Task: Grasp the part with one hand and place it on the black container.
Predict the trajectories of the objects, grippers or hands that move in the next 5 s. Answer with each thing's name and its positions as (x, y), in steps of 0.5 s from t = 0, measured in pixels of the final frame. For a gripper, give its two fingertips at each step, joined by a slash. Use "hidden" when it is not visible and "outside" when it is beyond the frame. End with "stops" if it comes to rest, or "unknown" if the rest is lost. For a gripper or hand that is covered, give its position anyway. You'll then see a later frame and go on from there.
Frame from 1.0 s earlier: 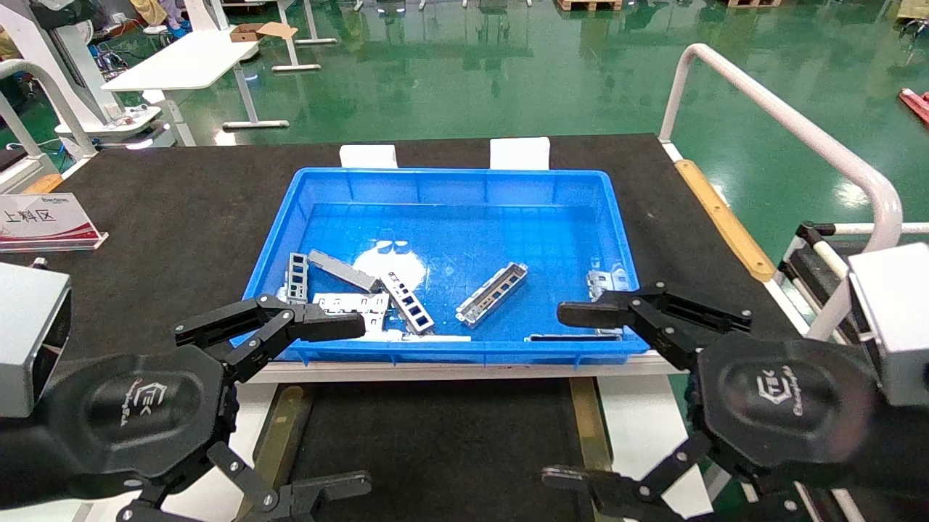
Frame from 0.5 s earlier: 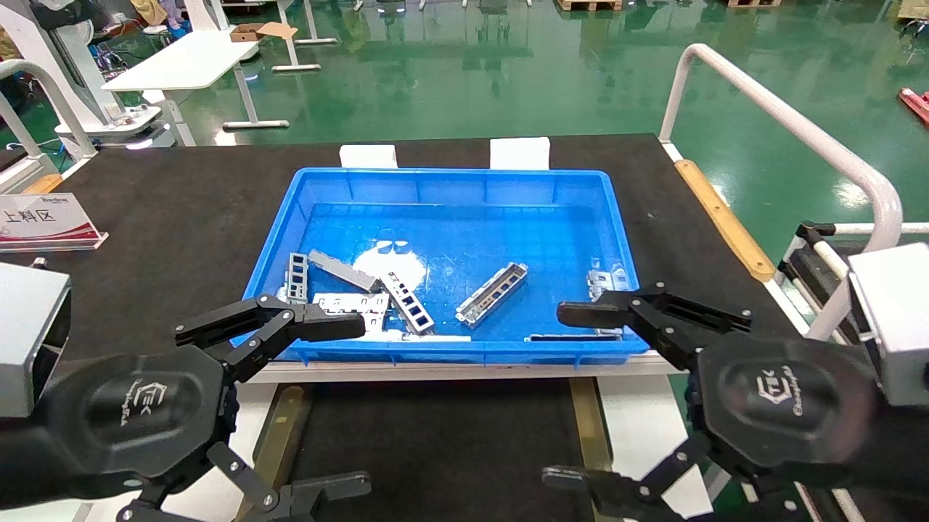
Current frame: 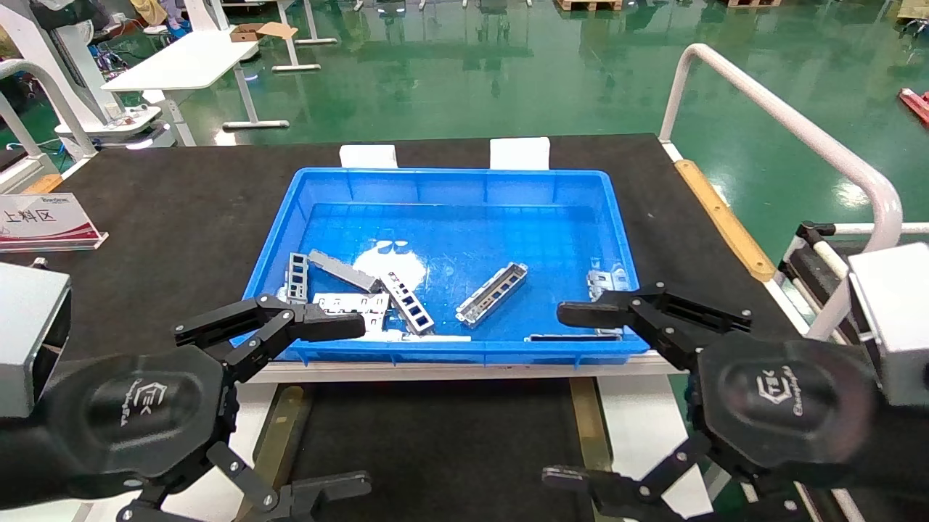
grey slotted metal part: (492, 294) (492, 294) (492, 294) (492, 294) (492, 294) (492, 295) (491, 294) (487, 285) (496, 249) (500, 295) (476, 512)
robot's left gripper: (356, 458)/(353, 335) (403, 386)/(384, 297) (478, 295)/(448, 241) (506, 286)/(475, 242) (499, 303)/(468, 262) (499, 311)/(468, 273) (493, 305)/(467, 276) (487, 293)/(475, 280) (486, 243)/(476, 235) (501, 291)/(494, 278) (466, 477)/(459, 462)
robot's right gripper: (605, 461)/(606, 335) (605, 461)/(606, 335) (605, 461)/(606, 335) (605, 461)/(606, 335) (605, 461)/(606, 335) (603, 458)/(604, 337) (591, 439)/(594, 348) (581, 409)/(583, 370) (579, 394)/(580, 384) stops

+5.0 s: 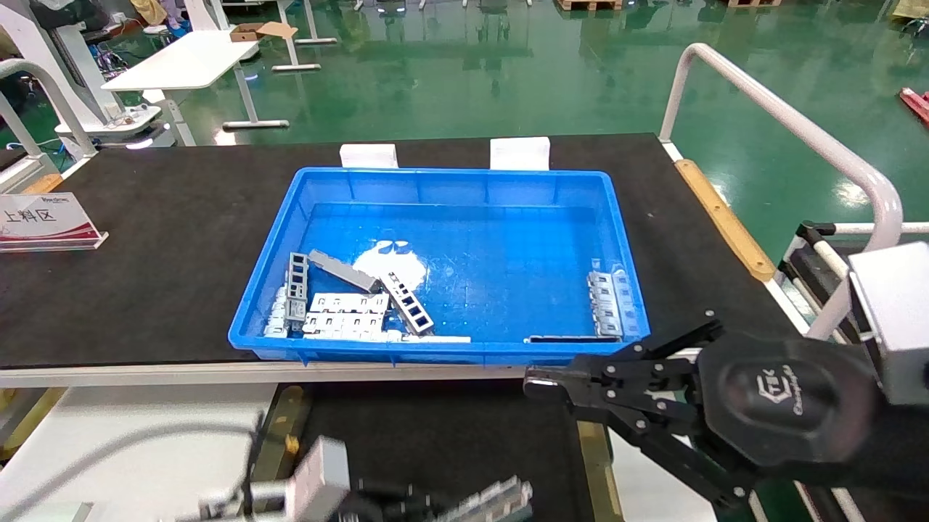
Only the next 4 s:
grey slotted metal part: (476, 512) (444, 482) (413, 453) stops
robot's left gripper: (466, 477)/(459, 462) (426, 458)/(415, 454) (411, 445)/(399, 445) (414, 450)/(403, 451) (416, 452)/(401, 453) (419, 460)/(391, 454) (425, 495)/(389, 462) outside/(375, 476) outside/(368, 470)
robot's right gripper: (579, 392)/(580, 386) (579, 392)/(580, 386) (579, 392)/(580, 386) (579, 392)/(580, 386) (580, 398)/(580, 380) (584, 422)/(587, 360) (597, 449)/(599, 342) (605, 461)/(606, 335) (605, 461)/(606, 335)

